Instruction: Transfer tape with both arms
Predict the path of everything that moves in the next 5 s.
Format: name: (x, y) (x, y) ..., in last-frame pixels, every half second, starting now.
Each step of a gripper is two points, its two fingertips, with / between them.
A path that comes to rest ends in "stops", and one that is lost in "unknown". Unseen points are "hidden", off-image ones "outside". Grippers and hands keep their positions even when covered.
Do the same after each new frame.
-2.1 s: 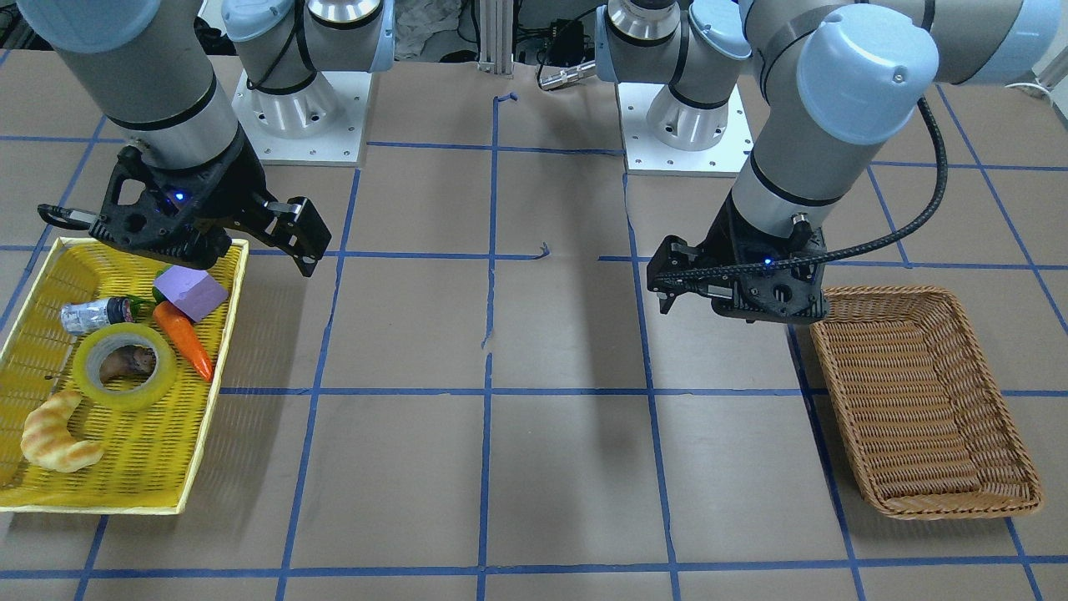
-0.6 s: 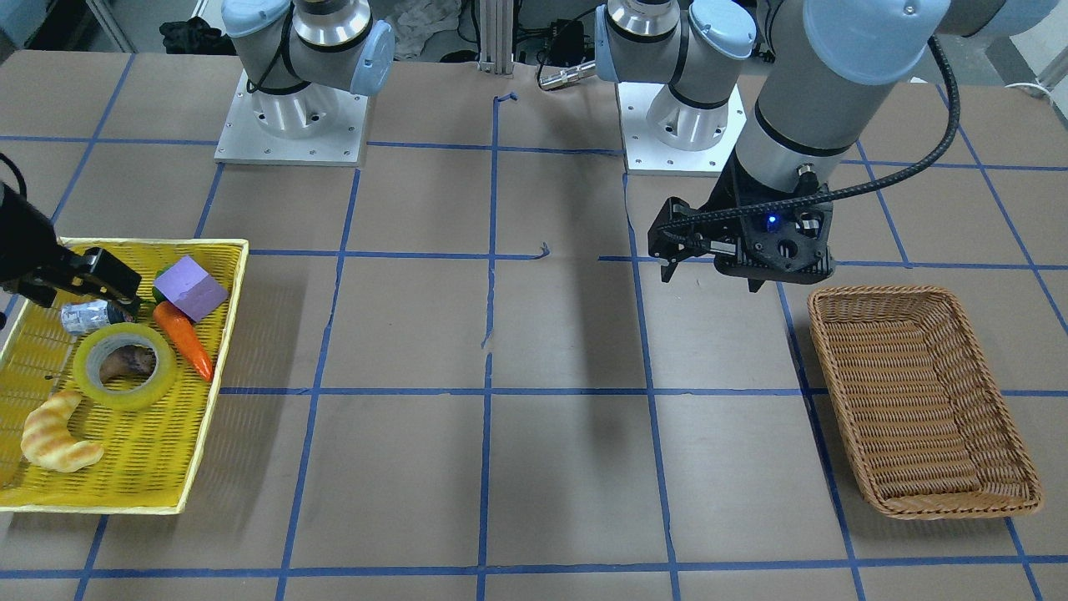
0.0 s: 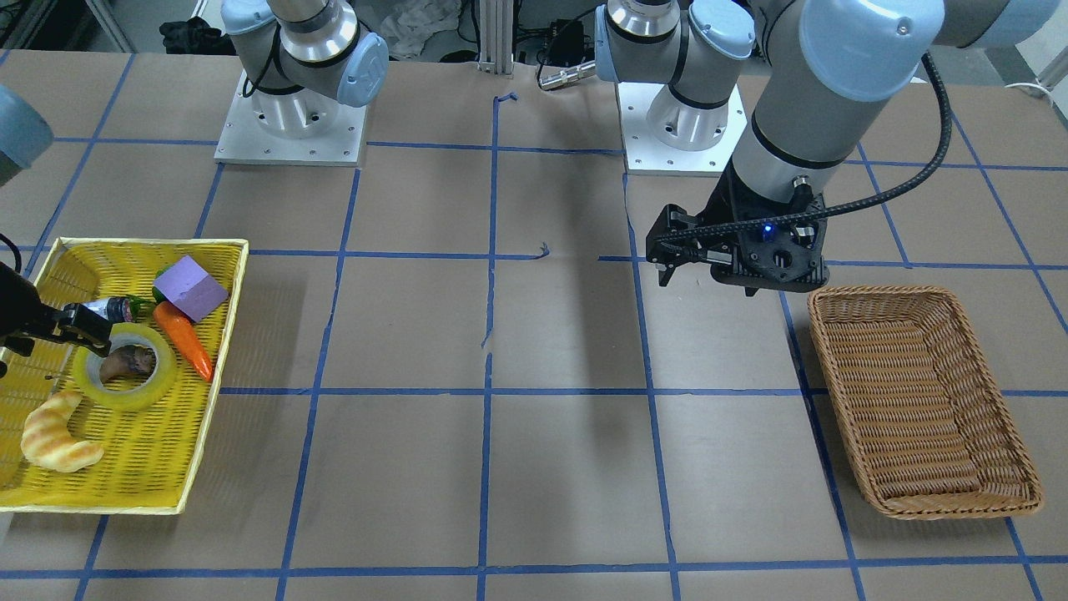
yellow tape roll: (123, 366) (122, 364) (121, 363) (116, 353) (170, 346) (347, 350) (450, 349) (512, 344) (551, 341) stops
robot's left gripper: (743, 290)/(665, 281) (740, 295)/(662, 286) (740, 295)/(662, 286) (740, 295)/(662, 286) (741, 295)/(663, 287) (742, 296)/(664, 288) (744, 298)/(666, 290) (743, 300)/(666, 292) (741, 301)/(664, 292) (698, 297)/(627, 288) (634, 309)/(573, 300)
robot's right gripper: (104, 350)/(32, 349) (123, 363)/(56, 363) (105, 365)/(80, 365) (78, 358)/(61, 358) (127, 352)/(110, 351) (305, 357)/(289, 354) (475, 342)/(461, 337) (528, 327)/(514, 322) (523, 332)/(468, 316) (375, 345)/(306, 329) (270, 299)/(190, 287)

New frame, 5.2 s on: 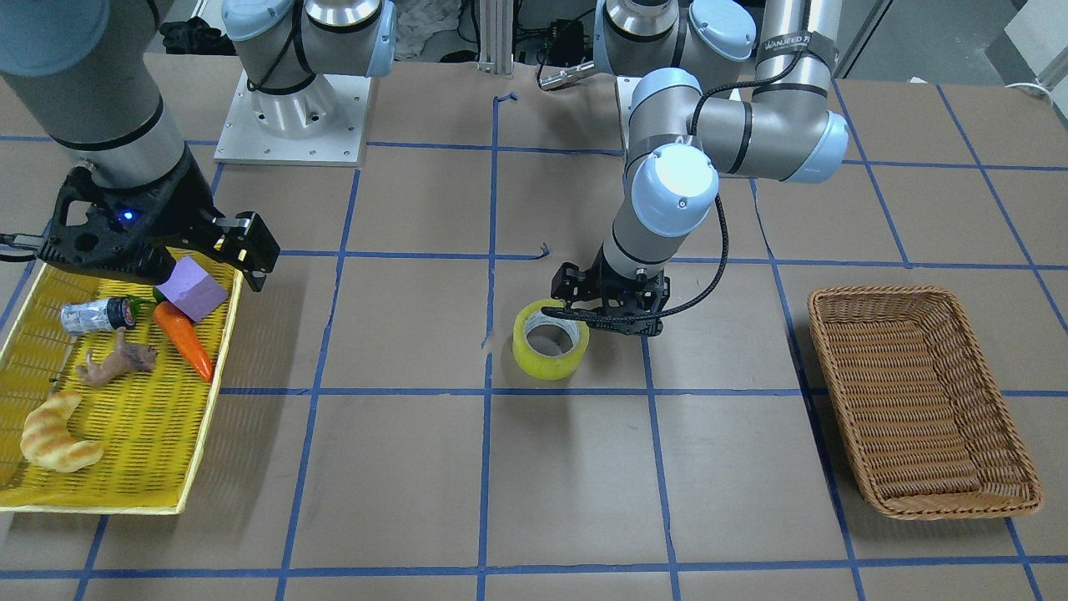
yellow tape roll: (551, 341) (551, 341) (572, 344) (596, 347) (733, 344) (883, 341) (910, 369) (906, 388) stops
robot's left gripper: (625, 315)/(567, 307) (616, 333)/(563, 326) (604, 350)/(570, 345) (628, 355)/(614, 353) (786, 362)/(770, 359) (920, 357)/(904, 353) (946, 391)/(931, 388) (968, 408)/(927, 400) (974, 398)/(900, 384) (840, 335)/(765, 328) (754, 247)/(676, 244)
robot's right gripper: (259, 285)/(176, 273) (265, 273)/(182, 262) (289, 261)/(205, 261) (273, 265)/(188, 263) stops

